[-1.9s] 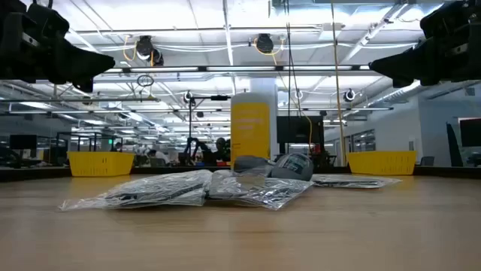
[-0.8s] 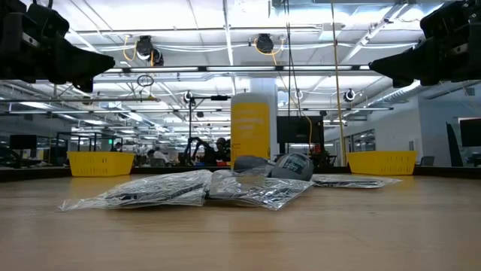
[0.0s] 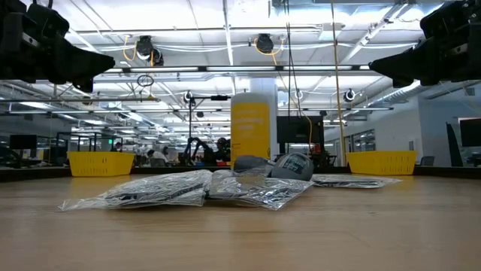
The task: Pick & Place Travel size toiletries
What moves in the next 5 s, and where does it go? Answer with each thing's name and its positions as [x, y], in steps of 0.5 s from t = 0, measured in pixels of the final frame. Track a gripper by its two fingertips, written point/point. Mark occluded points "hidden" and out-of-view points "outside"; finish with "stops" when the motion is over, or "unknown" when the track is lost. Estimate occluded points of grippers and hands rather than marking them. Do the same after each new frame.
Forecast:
black eye mask in clear wrapper: [352, 181] [352, 181] [352, 181] [352, 181] [352, 181] [352, 181] [349, 181] [349, 178] [298, 120] [275, 97] [269, 107]
robot's left gripper: [116, 62]/[114, 61] [116, 62]/[114, 61] [116, 52]/[115, 51] [118, 47]/[117, 46] [118, 47]/[117, 46] [118, 51]/[117, 50] [123, 60]/[122, 59] [147, 76]/[146, 74] [215, 87]/[216, 85] [256, 105]/[265, 93] [267, 106]/[268, 105]
robot's right gripper: [375, 90]/[373, 91] [375, 89]/[373, 89] [374, 76]/[372, 77] [383, 37]/[380, 40] [347, 67]/[345, 73] [336, 144]/[334, 153] [330, 188]/[326, 186] [333, 176]/[333, 176] [293, 91]/[293, 91] [280, 89]/[280, 89] [279, 85]/[281, 84]

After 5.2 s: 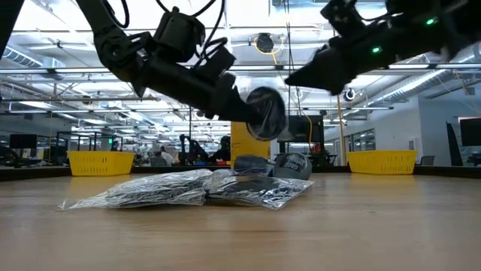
robot's left gripper: [260, 120]/[261, 120] [258, 126]/[258, 128] [260, 122]/[260, 123] [249, 112]/[254, 120] [249, 105]/[257, 112] [248, 102]/[258, 108] [249, 101]/[259, 107] [250, 100]/[259, 107] [249, 103]/[258, 110] [214, 125]/[222, 126] [246, 146]/[247, 137]
robot's right gripper: [288, 87]/[292, 84] [277, 99]/[275, 97] [262, 111]/[262, 110] [338, 56]/[337, 58] outside outside outside outside outside [323, 145]/[323, 160] [313, 173]/[318, 183]

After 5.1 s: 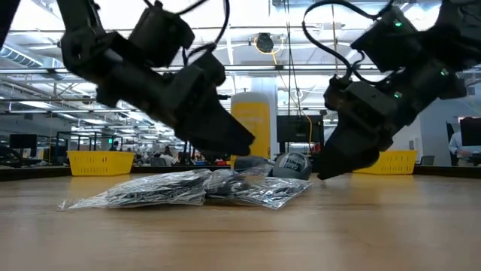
gray Dove bottle: [291, 169] [294, 169] [286, 169] [272, 157] [265, 138] [255, 140] [202, 137] [150, 134] [107, 136] [107, 154] hidden
clear packet with dark contents: [144, 190] [139, 191] [123, 191] [115, 192] stops
clear packet with dark contents: [256, 190] [249, 190] [234, 189] stops
blue toothpaste box: [254, 175] [251, 170] [244, 170] [243, 172] [245, 172] [246, 172] [251, 173] [255, 173] [259, 174] stops
robot's left gripper: [253, 152]/[255, 140] [285, 162]/[288, 151] [284, 159]/[286, 153] [272, 138]/[269, 124] [272, 139]/[275, 131] [273, 137]/[274, 133] [252, 121]/[252, 117] [146, 111]/[153, 115] [109, 136]/[119, 139] [106, 155]/[116, 159] [101, 157]/[115, 162]
robot's right gripper: [311, 172]/[316, 183] [296, 168]/[297, 189] [301, 176]/[298, 187] [294, 166]/[290, 169] [285, 147]/[283, 148] [284, 143]/[282, 144] [281, 96]/[278, 103] [278, 106]/[277, 115] [279, 104]/[276, 115] [282, 102]/[277, 113] [281, 101]/[277, 113]

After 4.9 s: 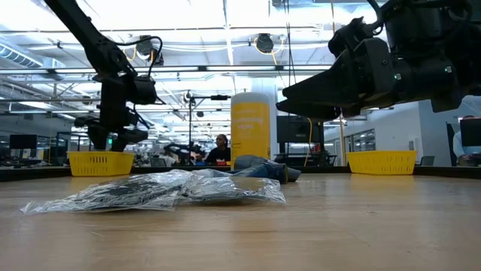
white tube with red end: [194, 178] [194, 178] [194, 178] [194, 178] [194, 178] [196, 176] [144, 129] [90, 81] hidden hidden hidden
robot's left gripper: [103, 157]/[115, 161] [102, 144]/[119, 149] [173, 112]/[180, 111] [196, 127]/[199, 122] [172, 163]/[184, 155] [186, 191]/[199, 187] [171, 164]/[174, 163] [8, 56]/[6, 43] outside outside outside
robot's right gripper: [281, 102]/[277, 113] [281, 104]/[278, 116] [298, 165]/[290, 154] [293, 134]/[305, 137] [293, 149]/[308, 155] [293, 152]/[308, 157] [294, 155]/[309, 159] [293, 151]/[308, 157] [286, 136]/[302, 143] [283, 132]/[298, 141] [283, 132]/[298, 141]

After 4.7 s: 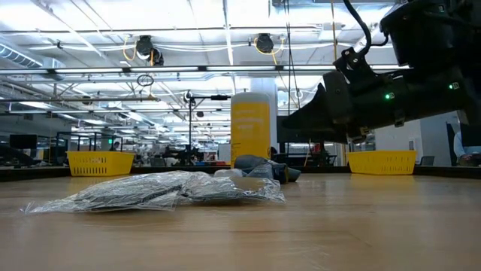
robot's left gripper: outside outside outside [120, 72]/[120, 56] [198, 115]/[201, 113] [183, 140]/[190, 140] [178, 150]/[186, 148] [182, 150]/[189, 148] [184, 148]/[192, 145] stops
robot's right gripper: [283, 132]/[298, 141] [280, 130]/[295, 140] [277, 128]/[291, 138] [276, 115]/[280, 128] [280, 67]/[293, 81] [313, 73]/[321, 93] [307, 99]/[307, 121] [278, 118]/[270, 134] [230, 139]/[222, 142] [237, 172]/[225, 169] [257, 149]/[243, 146]

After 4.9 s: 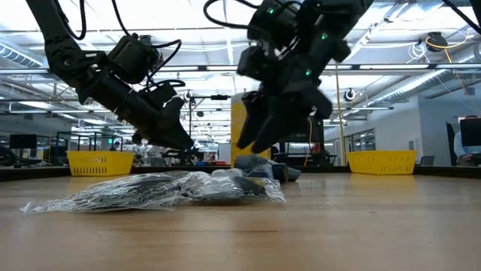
clear packet with dark contents: [115, 193] [115, 193] [114, 193] [110, 193] [105, 194] [98, 195] [90, 195] stops
clear packet with dark contents: [230, 189] [230, 189] [229, 189] [226, 189] [222, 189] [217, 190] [212, 190] stops
small dark blue tube: [259, 175] [259, 175] [261, 176] [268, 177] [282, 174] [321, 151] [361, 127] [381, 127] [387, 138] [389, 139] [385, 141]
robot's right gripper: [252, 154]/[240, 149] [270, 151]/[245, 150] [272, 179]/[245, 167] [289, 192]/[261, 185] [283, 194]/[274, 192] [282, 154]/[281, 155] [353, 117]/[361, 119] [384, 141]/[393, 142] [385, 143]/[394, 143] [386, 145]/[396, 144] [381, 147]/[391, 146]

